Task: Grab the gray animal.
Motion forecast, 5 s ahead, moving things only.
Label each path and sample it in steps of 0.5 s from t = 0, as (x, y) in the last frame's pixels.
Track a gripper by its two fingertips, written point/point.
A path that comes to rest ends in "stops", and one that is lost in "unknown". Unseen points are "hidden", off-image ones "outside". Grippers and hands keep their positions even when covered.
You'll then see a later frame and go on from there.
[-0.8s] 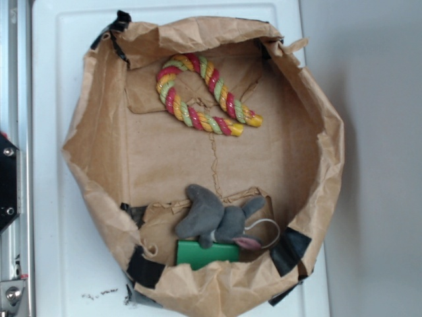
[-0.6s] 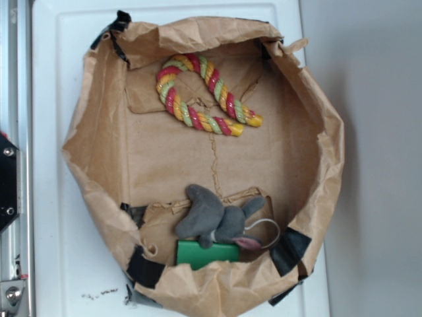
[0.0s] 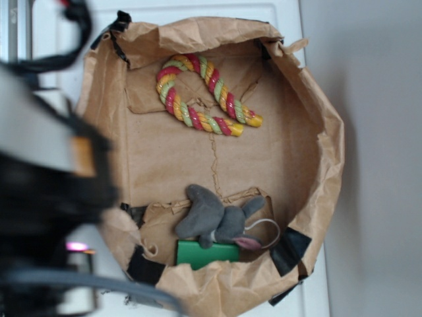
gray plush animal: (216, 219) hidden hidden hidden (216, 219) (216, 219) (224, 219) (223, 222) (221, 225) stops
black robot gripper: (40, 198)/(109, 195) (185, 181)/(262, 181) (185, 180)/(254, 180) (185, 178)/(246, 178) (185, 177)/(237, 177) (165, 203)/(216, 203) (188, 212)/(233, 211) (189, 215)/(229, 214) (187, 197)/(233, 197) (196, 192)/(246, 192) (211, 201)/(258, 201)

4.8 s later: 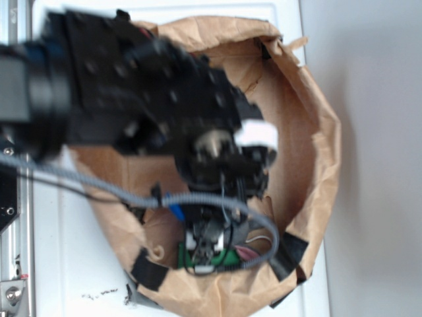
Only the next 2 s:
green block: (209, 260) (207, 264) (205, 268) (202, 271) (200, 272)
black robot gripper: (204, 195)/(254, 195) (221, 211)/(263, 211) (237, 228)/(273, 228) (244, 221)/(275, 221) (244, 208)/(274, 208)

